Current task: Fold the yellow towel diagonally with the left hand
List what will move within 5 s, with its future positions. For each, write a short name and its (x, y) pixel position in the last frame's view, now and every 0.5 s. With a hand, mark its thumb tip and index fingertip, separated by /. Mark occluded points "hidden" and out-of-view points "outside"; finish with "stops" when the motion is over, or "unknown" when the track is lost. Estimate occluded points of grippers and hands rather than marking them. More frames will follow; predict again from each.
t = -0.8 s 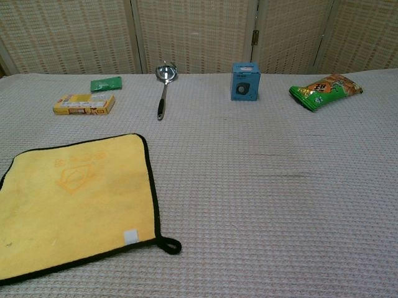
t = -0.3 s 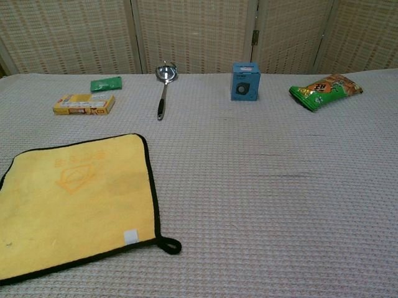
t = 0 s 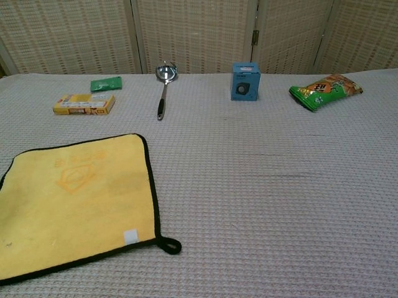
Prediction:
yellow and dark green towel: (75, 204) (75, 204) (75, 204) (75, 204) (75, 204) (75, 204) (77, 201) (78, 201) (68, 212) (60, 218) (54, 222)
left robot hand: outside (70, 144)/(79, 130) (101, 140)/(110, 127) (129, 138)/(137, 126) (132, 138)/(138, 130) (138, 135)/(141, 131) (140, 126)/(143, 124) (116, 118)/(119, 115) (48, 157)/(52, 153) (13, 209)/(19, 205) outside

